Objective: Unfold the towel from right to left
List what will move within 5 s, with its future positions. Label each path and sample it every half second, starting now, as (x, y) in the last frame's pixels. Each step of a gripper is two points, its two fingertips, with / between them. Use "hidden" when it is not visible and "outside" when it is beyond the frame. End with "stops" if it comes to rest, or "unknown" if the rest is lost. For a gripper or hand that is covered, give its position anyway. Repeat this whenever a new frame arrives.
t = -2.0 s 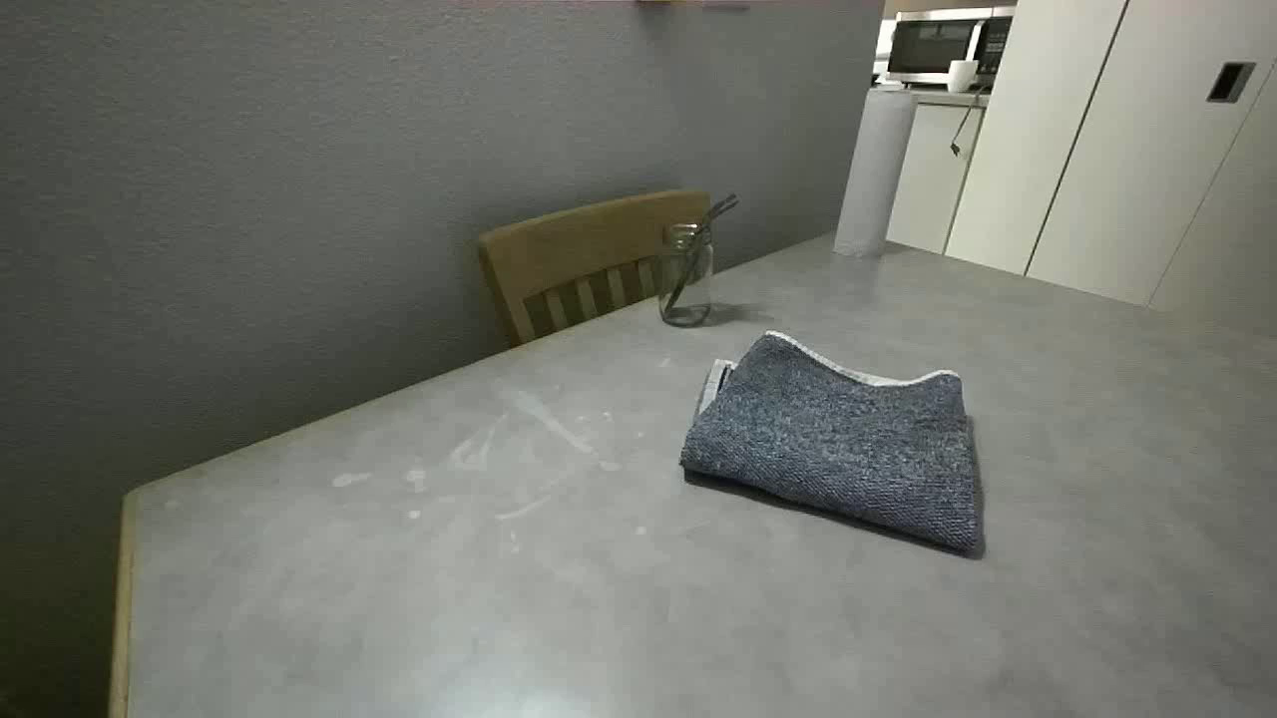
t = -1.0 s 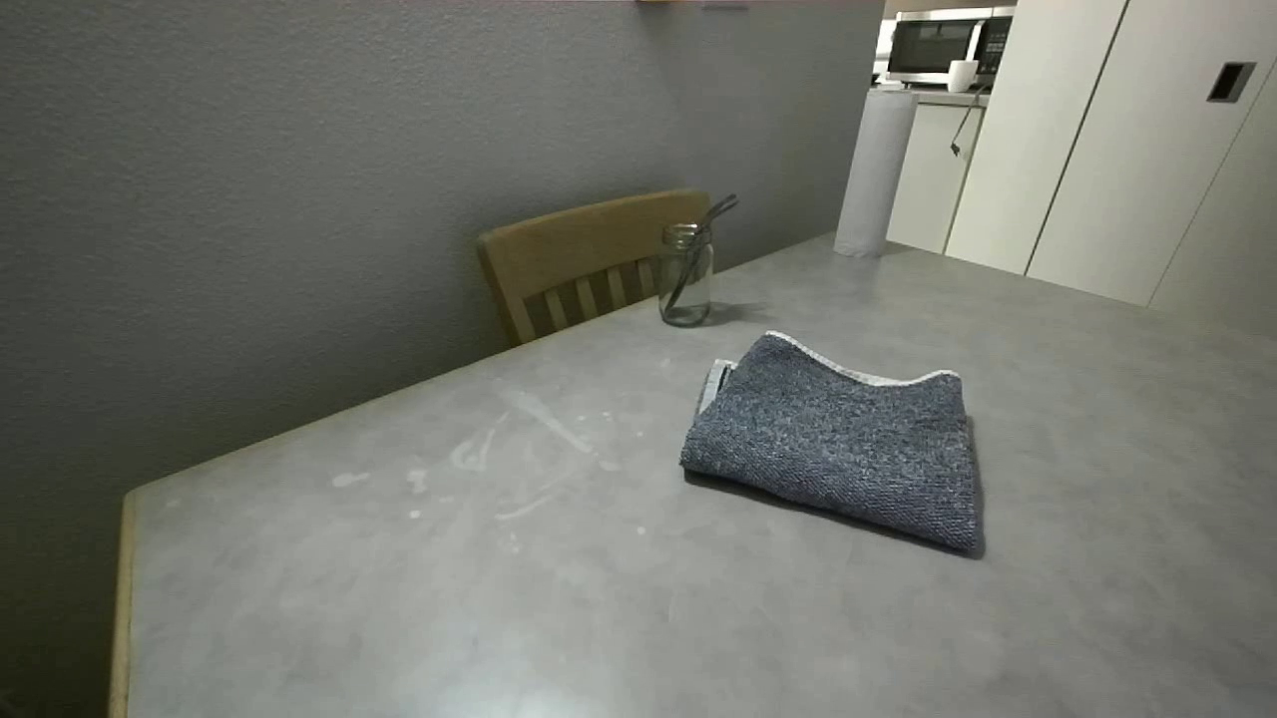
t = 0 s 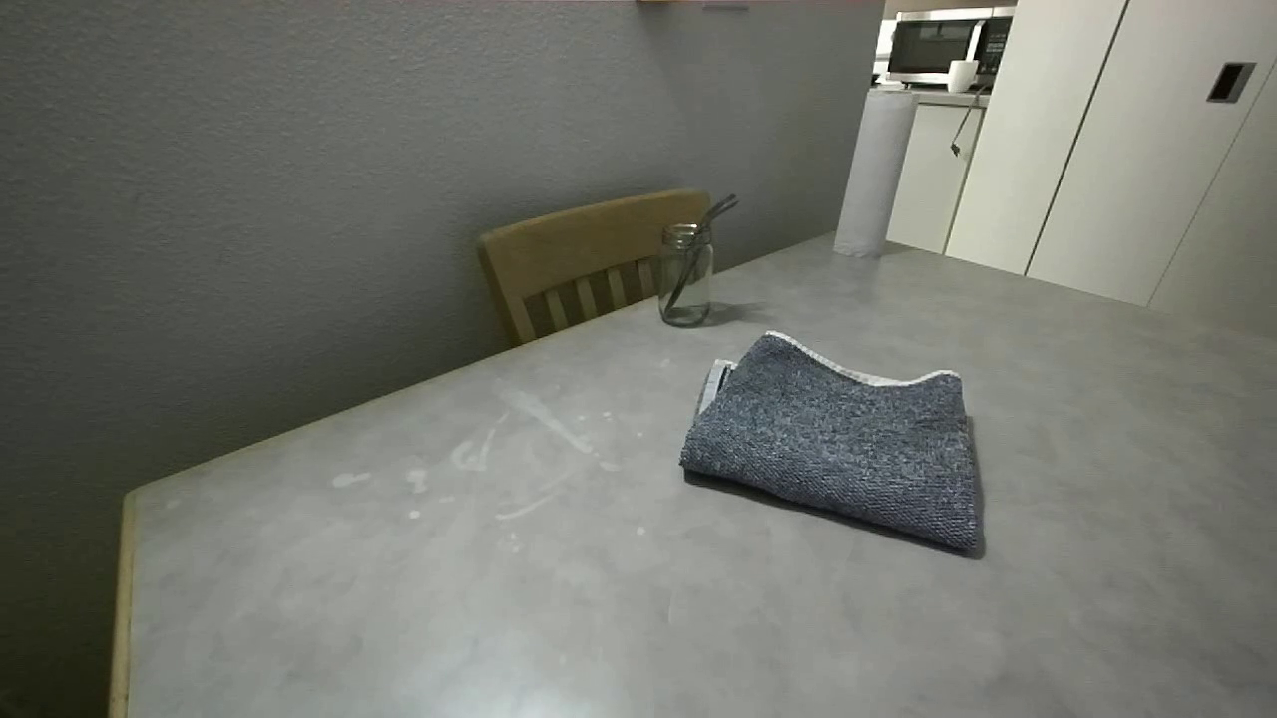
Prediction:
gripper: outside outside outside outside outside outside outside outside (1173, 75)/(1100, 97) (1148, 116)/(1079, 128) (1160, 138)/(1098, 144)

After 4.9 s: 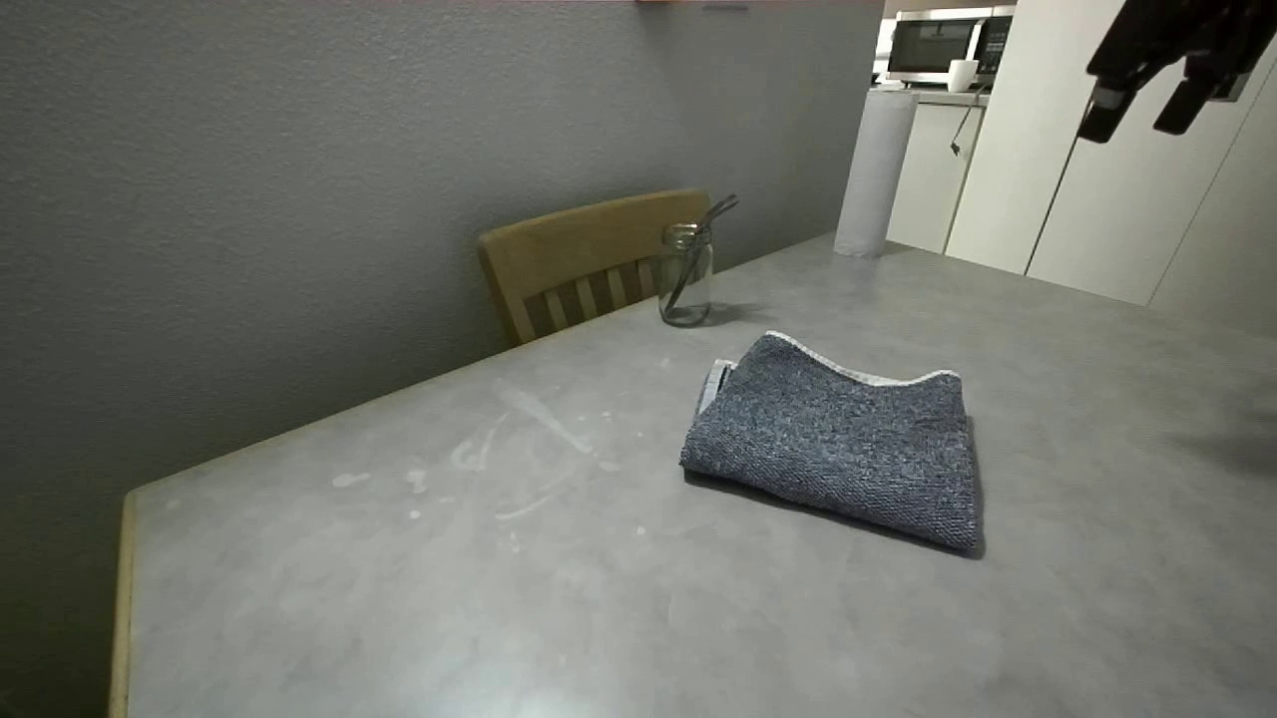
gripper: (1159, 128)/(1093, 137) (1159, 167)/(1108, 167) (1161, 151)/(1141, 129) (1238, 161)/(1267, 112) (1217, 204)/(1253, 158) (1118, 256)/(1152, 208) (1058, 309)/(1072, 271) (1043, 349)/(1050, 314) (1031, 364)/(1038, 329) (1020, 400)/(1026, 367) (996, 408)/(1003, 375)

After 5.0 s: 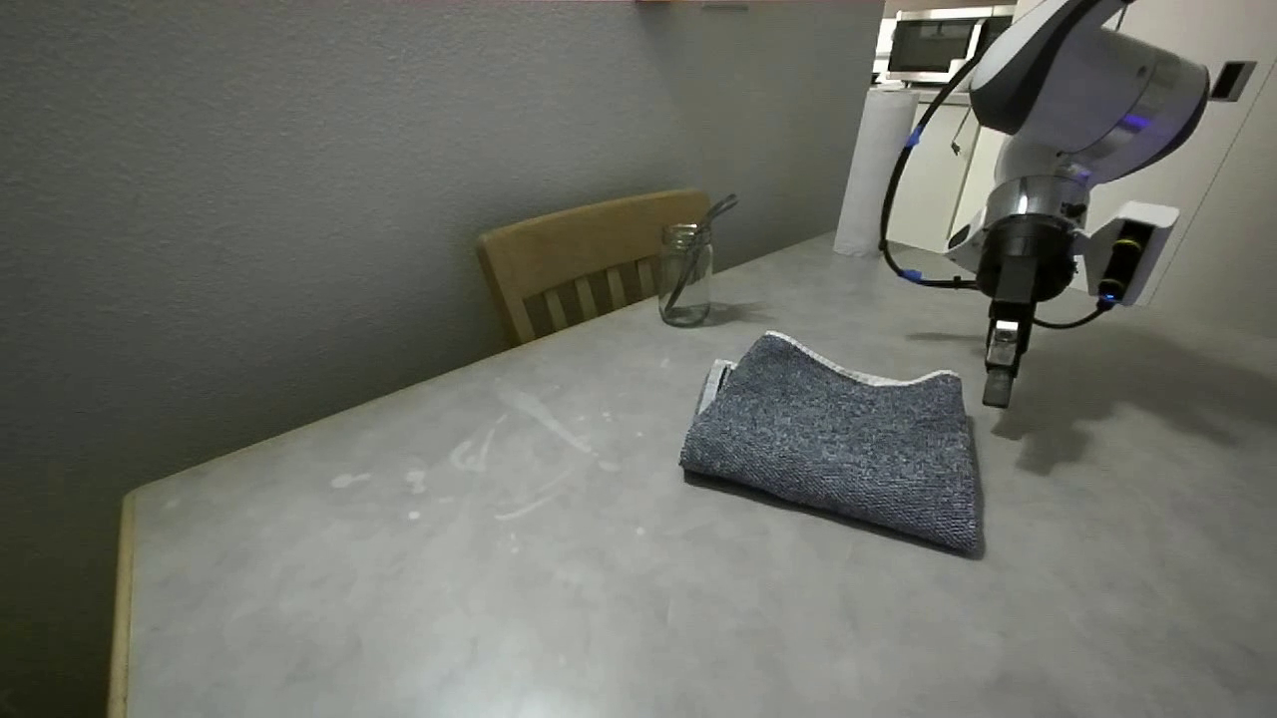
gripper: (996, 408)/(1003, 375) (965, 406)/(975, 376) (957, 405)/(965, 375) (940, 402)/(947, 375) (918, 407)/(926, 380) (898, 404)/(906, 378) (890, 395)/(899, 364) (893, 397)/(900, 361) (889, 386)/(892, 348) (882, 373)/(883, 334) (875, 363)/(875, 322)

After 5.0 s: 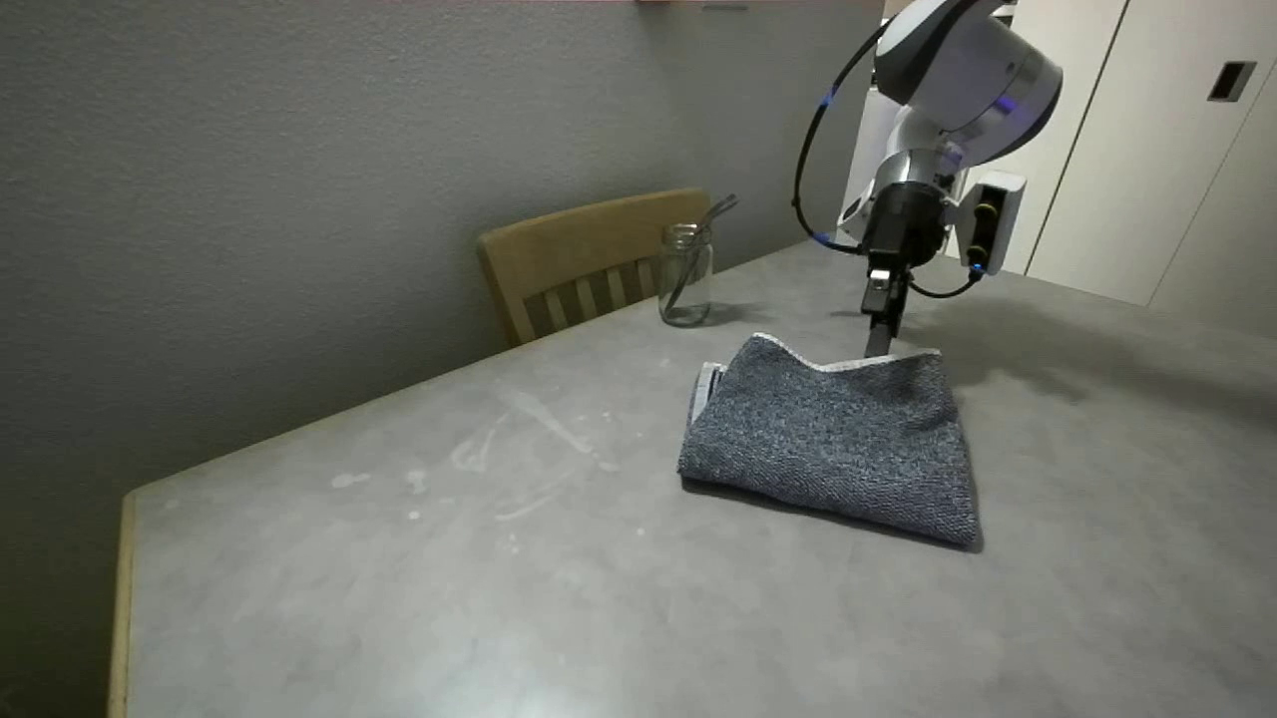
gripper: (875, 363)/(875, 322) (882, 370)/(879, 329) (916, 392)/(910, 349) (927, 398)/(922, 351) (924, 402)/(921, 351) (926, 409)/(923, 374) (925, 398)/(924, 391) (935, 395)/(934, 393) (870, 407)/(869, 406) (830, 428)/(828, 428) (843, 450)/(841, 450)

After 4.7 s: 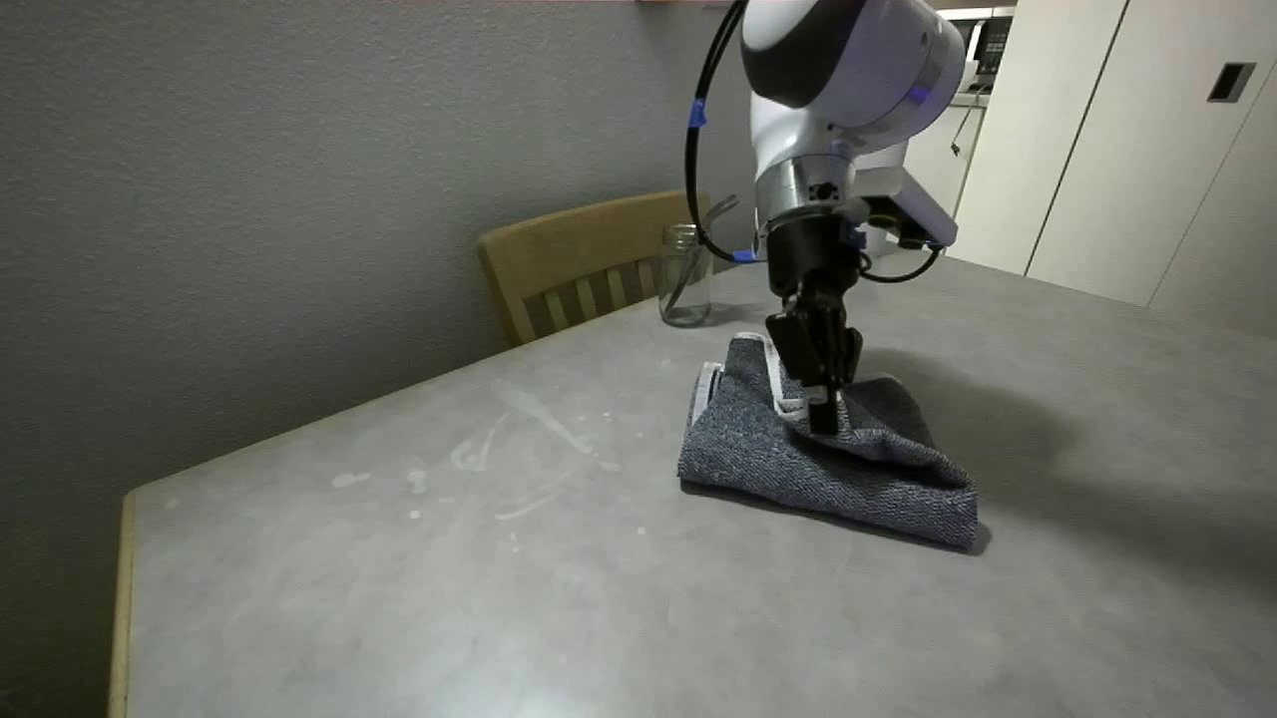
blue-grey striped towel: (822, 449) (816, 455) (810, 462) (810, 498) (814, 554) (823, 565) (826, 566) (809, 557) (780, 543) (752, 528) (745, 519)
gripper: (828, 435)/(827, 435) (859, 459)/(858, 458) (910, 494)/(911, 493) (959, 542)/(962, 540) (969, 576)/(972, 574) (941, 583)/(973, 561) (870, 492)/(913, 478) (825, 453)/(834, 460) (763, 437)/(763, 439) (736, 410)/(736, 410) (781, 417)/(780, 418)

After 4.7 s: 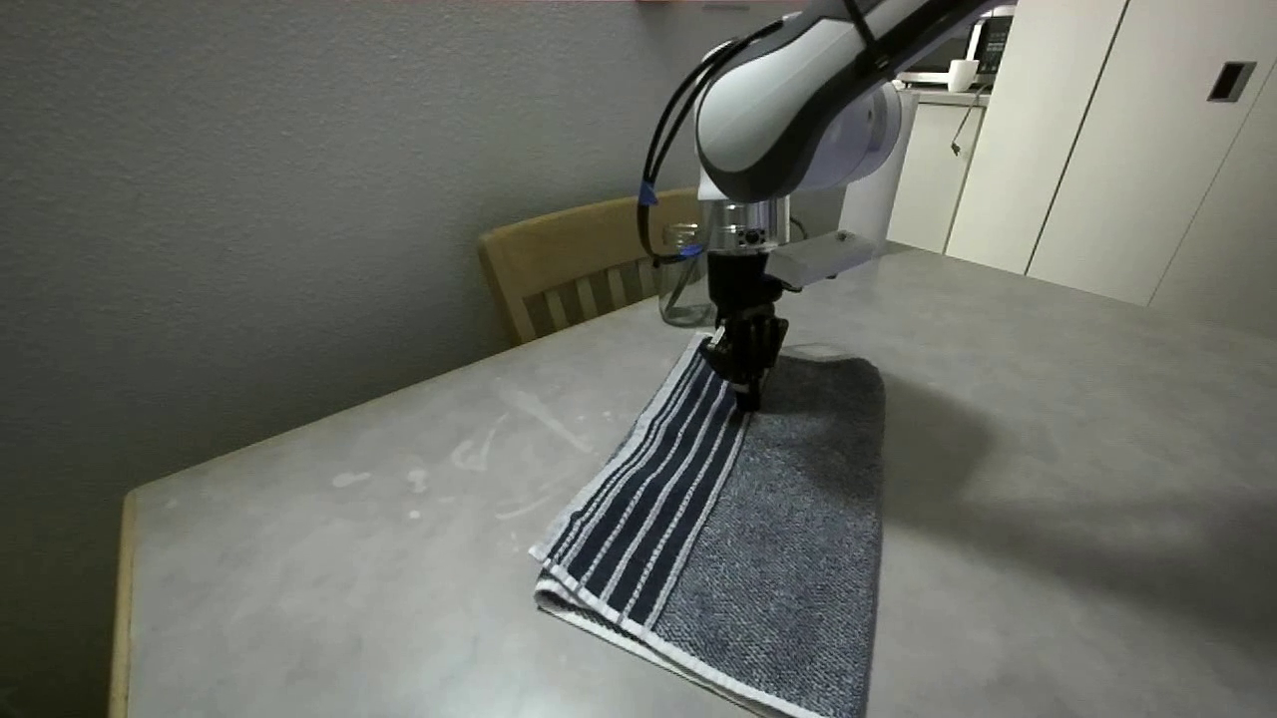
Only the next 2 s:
gripper: (747, 410)/(747, 411) (793, 420)/(792, 421) (817, 412)/(799, 414) (845, 371)/(786, 375) (857, 337)/(781, 341)

